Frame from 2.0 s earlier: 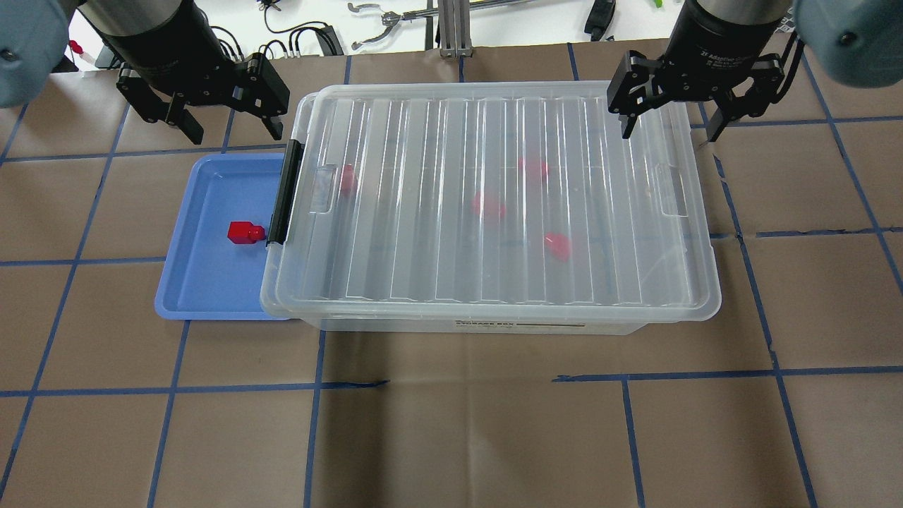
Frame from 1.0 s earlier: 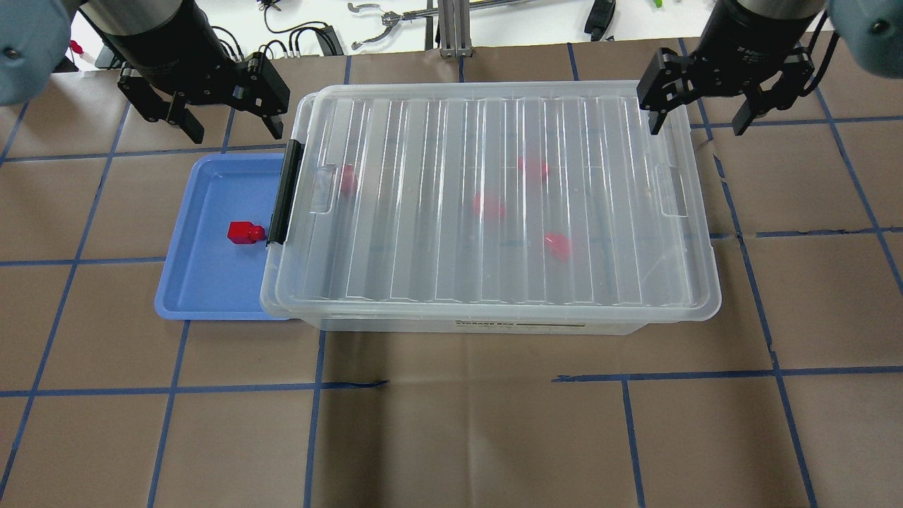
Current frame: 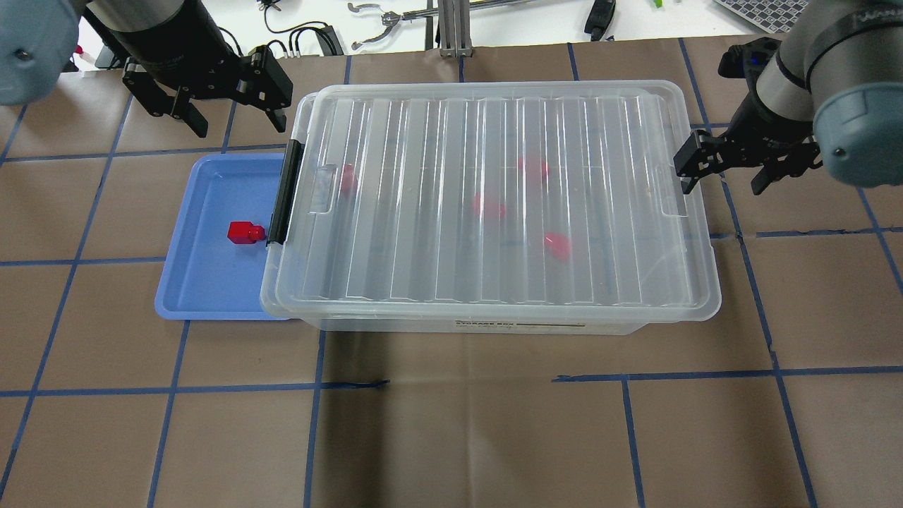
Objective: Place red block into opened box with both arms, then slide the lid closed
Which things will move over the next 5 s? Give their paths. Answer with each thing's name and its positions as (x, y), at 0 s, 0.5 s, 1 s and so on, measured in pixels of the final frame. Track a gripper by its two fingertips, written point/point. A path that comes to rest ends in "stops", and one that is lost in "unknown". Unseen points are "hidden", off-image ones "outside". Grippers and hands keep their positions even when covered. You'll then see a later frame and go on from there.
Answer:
clear plastic lid: (497, 199) (497, 199) (505, 199) (522, 199) (547, 199) (564, 199) (590, 199) (607, 199) (624, 199) stops
robot's left gripper: (209, 132)/(281, 127) (208, 129)/(281, 123) (207, 130)/(280, 125) (205, 130)/(278, 125) (202, 128)/(273, 131) (181, 123)/(238, 148) (190, 111)/(211, 161) (185, 119)/(184, 172) (199, 153)/(191, 203) (229, 192)/(221, 238) (238, 204)/(230, 247)
robot's right gripper: (687, 195)/(751, 196) (684, 213)/(747, 215) (697, 216)/(761, 216) (717, 216)/(781, 216) (741, 216)/(806, 215) (759, 213)/(825, 210) (784, 214)/(851, 211) (811, 217)/(879, 215) (828, 215)/(898, 213) (842, 177)/outside (789, 136)/(868, 138)

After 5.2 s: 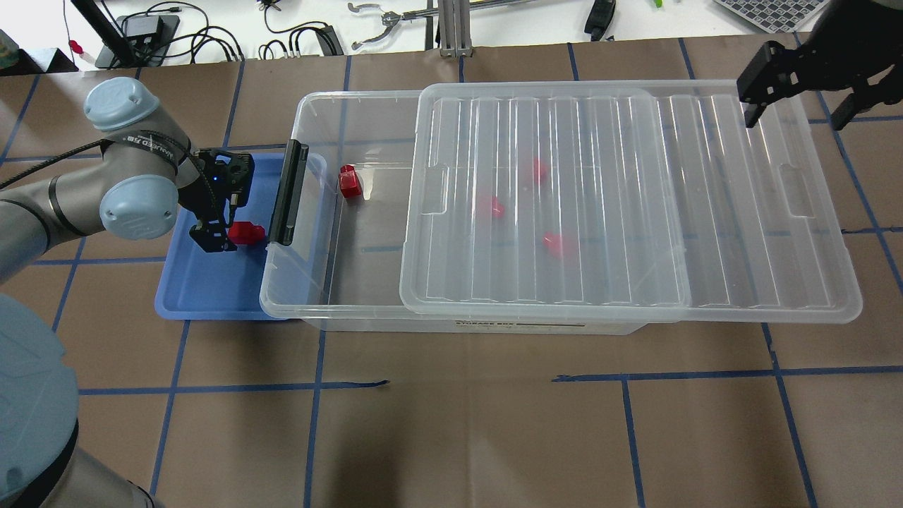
red block: (246, 233) (246, 233) (234, 207) (246, 172) (289, 156) (349, 187) (365, 221) (369, 229) (374, 237) stops
robot's left gripper: (240, 206)/(232, 247) (246, 217)/(240, 243) (236, 205)/(233, 221) (215, 164)/(212, 180) (283, 146)/(285, 164) (341, 186)/(342, 203) (362, 218)/(362, 234) (367, 225)/(367, 240) (367, 219)/(367, 241) (350, 189)/(350, 232) (317, 166)/(319, 214)
robot's right gripper: (757, 124)/(838, 127) (662, 125)/(743, 127) (633, 137)/(714, 139) (641, 130)/(722, 133) (641, 130)/(723, 133) (642, 130)/(723, 133) (641, 129)/(722, 132) (640, 130)/(722, 133) (641, 131)/(721, 134) (644, 129)/(725, 132) (700, 118)/(781, 120)

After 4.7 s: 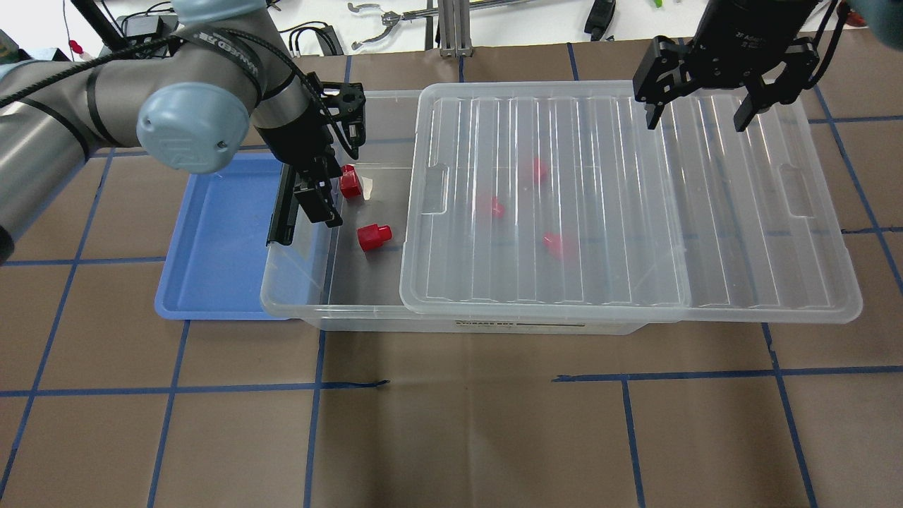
clear plastic lid: (626, 199) (626, 199) (626, 199) (626, 199) (626, 199) (626, 199) (622, 199) (606, 199) (588, 199) (571, 199) (552, 199)
robot's left gripper: (337, 179)/(337, 224) (298, 161)/(304, 209) (247, 156)/(272, 204) (207, 143)/(268, 170) (206, 141)/(279, 144) stops
robot's right gripper: (655, 125)/(736, 128) (739, 116)/(819, 116) (828, 127)/outside (867, 164)/outside (870, 211)/outside (850, 229)/outside (835, 227)/(901, 234) (820, 229)/(884, 237) (803, 230)/(866, 236) (784, 229)/(845, 235) (760, 231)/(819, 237)

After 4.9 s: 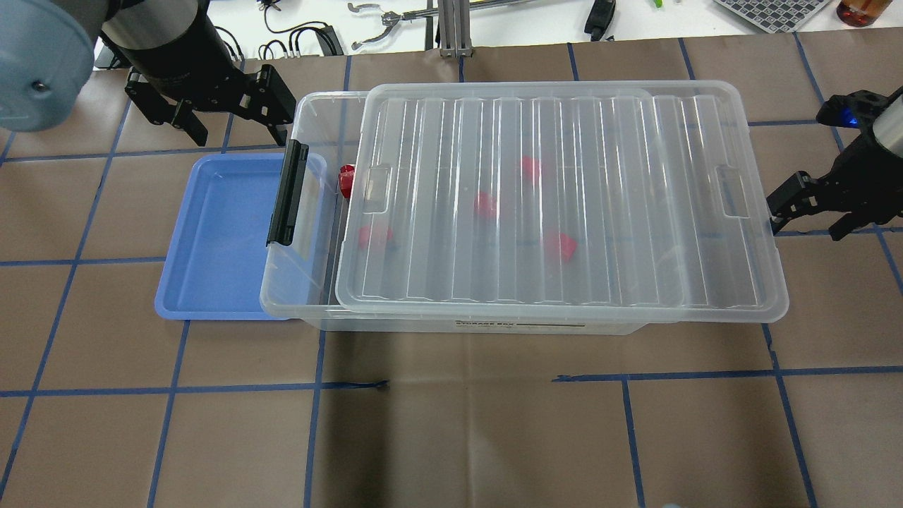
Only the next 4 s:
clear plastic lid: (559, 199) (534, 199) (518, 199) (502, 199) stops
robot's right gripper: (766, 231)/(825, 237) (743, 233)/(802, 240) (730, 234)/(788, 242) (710, 235)/(768, 243) (716, 219)/(776, 226) (718, 169)/(785, 176) (643, 134)/(720, 144) (631, 134)/(711, 141) (636, 136)/(717, 142)

